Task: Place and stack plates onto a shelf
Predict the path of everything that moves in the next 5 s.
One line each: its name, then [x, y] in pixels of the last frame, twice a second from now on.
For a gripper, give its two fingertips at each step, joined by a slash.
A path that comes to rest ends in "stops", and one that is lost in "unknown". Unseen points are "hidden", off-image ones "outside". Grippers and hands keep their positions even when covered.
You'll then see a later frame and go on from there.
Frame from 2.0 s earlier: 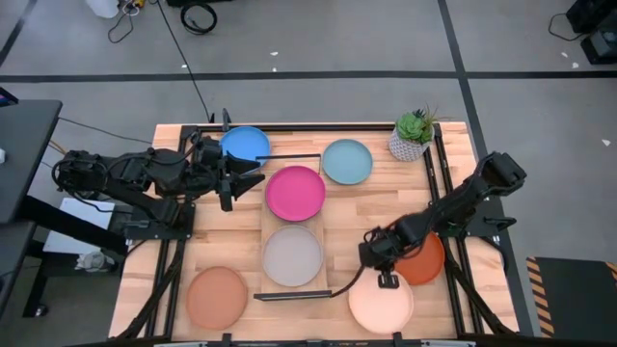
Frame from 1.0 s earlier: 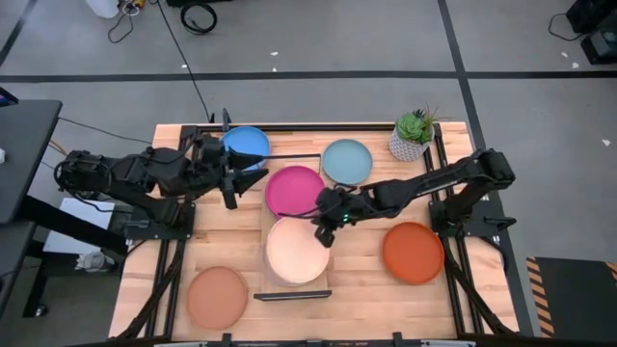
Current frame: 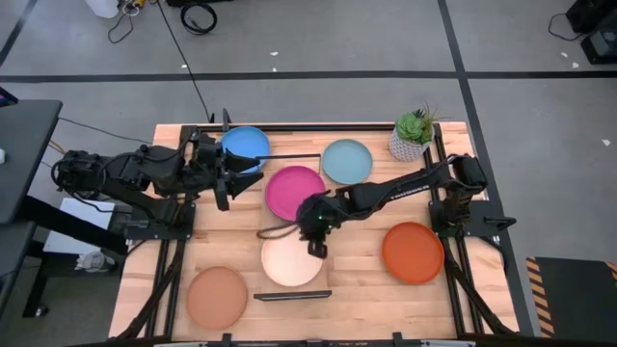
orange plate: [413, 253] [413, 253] [413, 253] [413, 253] [398, 247] [373, 239] [342, 224] [303, 200] [296, 193] stops
robot's left gripper: [260, 162]/[263, 174] [260, 179]/[263, 190] [252, 197]/[257, 207] [252, 196]/[257, 206] [252, 196]/[257, 206] [252, 196]/[257, 206] [252, 195]/[257, 206] [252, 191]/[258, 201] [252, 197]/[256, 208] stops
robot's right gripper: [301, 240]/[301, 235] [314, 257]/[313, 252] [361, 238]/[359, 233] [389, 244]/[384, 239] [390, 243]/[387, 239] [385, 234]/[385, 234] [356, 199]/[356, 199] [315, 181]/[315, 181] [316, 173]/[318, 172] [317, 178]/[319, 177] [316, 180]/[319, 177]

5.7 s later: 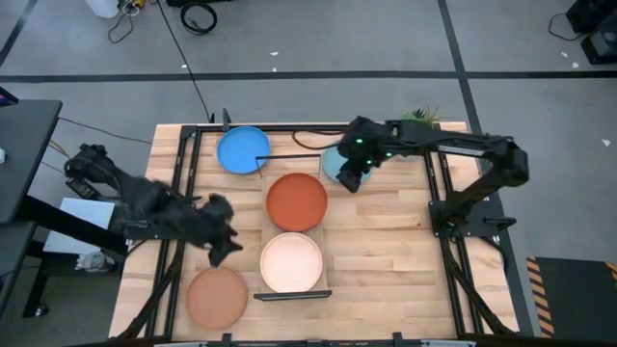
tan plate: [217, 298] [217, 298] [217, 298] [219, 297] [224, 296] [218, 309] [221, 297] [244, 279] [271, 261] [285, 259] [291, 261]
robot's left gripper: [238, 236]/[243, 248] [230, 255]/[234, 270] [233, 258]/[234, 270] [231, 263]/[231, 274] [226, 265]/[226, 267] [222, 278]/[222, 278] [226, 268]/[226, 269] [231, 225]/[231, 225] [259, 214]/[259, 215] [270, 232]/[270, 233] [270, 229]/[274, 237]

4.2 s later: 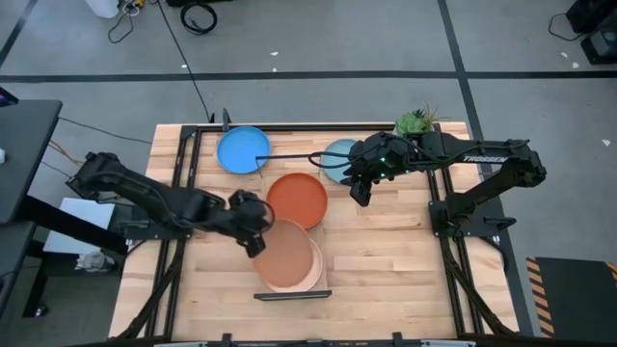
teal plate: [347, 161] [347, 161] [347, 161] [347, 161] [347, 161] [347, 161] [350, 164] [354, 167] [361, 167] [351, 169] [339, 176]
robot's left gripper: [268, 224]/[268, 225] [270, 231]/[272, 234] [272, 228]/[275, 235] [263, 205]/[266, 213] [253, 153]/[259, 158] [269, 130]/[274, 137] [263, 121]/[269, 128] [263, 122]/[269, 129] [259, 117]/[266, 124] [259, 124]/[264, 130] [244, 132]/[248, 139]
robot's right gripper: [341, 182]/[344, 175] [341, 183]/[344, 176] [342, 181]/[345, 174] [353, 190]/[356, 184] [356, 185]/[357, 178] [353, 183]/[353, 177] [362, 189]/[363, 182] [362, 192]/[362, 188] [359, 191]/[359, 190] [351, 187]/[351, 186] [339, 187]/[339, 187]

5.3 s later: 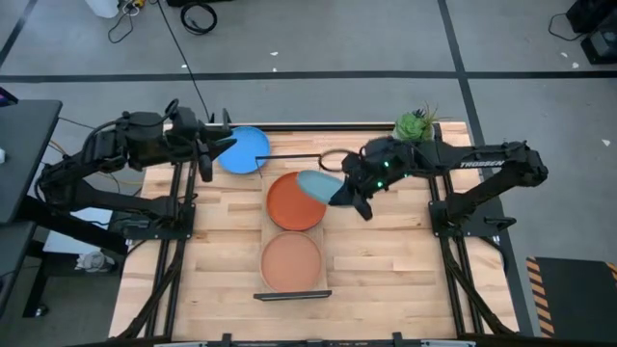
teal plate: [326, 188] [296, 236] [289, 255] [291, 261] stops
blue plate: [244, 149] [244, 149] [244, 149] [244, 149] [244, 149] [244, 149] [244, 149] [242, 149] [241, 149] [231, 142] [228, 117]
robot's left gripper: [234, 133]/[237, 140] [236, 148]/[238, 155] [234, 150]/[235, 156] [234, 151]/[235, 158] [230, 157]/[233, 163] [246, 150]/[250, 153] [237, 155]/[242, 157] [236, 163]/[241, 170] [239, 172]/[244, 179] [238, 172]/[238, 172] [240, 141]/[240, 142]
robot's right gripper: [330, 203]/[330, 203] [303, 258]/[303, 258] [294, 279]/[294, 278] [295, 280]/[295, 273] [300, 239]/[301, 232] [311, 219]/[311, 213] [318, 215]/[318, 209] [318, 209]/[319, 202] [318, 207]/[318, 200] [318, 204]/[318, 197] [318, 189]/[320, 183]

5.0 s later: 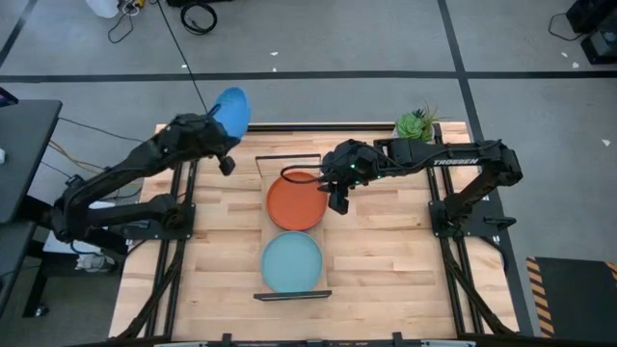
blue plate: [228, 117] [268, 157] [292, 201] [299, 200] stops
robot's left gripper: [240, 141]/[240, 142] [255, 187]/[255, 188] [270, 225]/[269, 226] [280, 222]/[278, 226] [276, 208]/[274, 215] [248, 187]/[248, 188] [221, 166]/[221, 166] [223, 166]/[223, 166] [228, 170]/[228, 170] stops
robot's right gripper: [318, 189]/[320, 183] [354, 149]/[358, 144] [355, 145]/[360, 141] [354, 150]/[358, 145] [357, 154]/[361, 148] [367, 168]/[370, 165] [385, 174]/[386, 173] [390, 178]/[390, 177] [387, 182]/[387, 181] stops

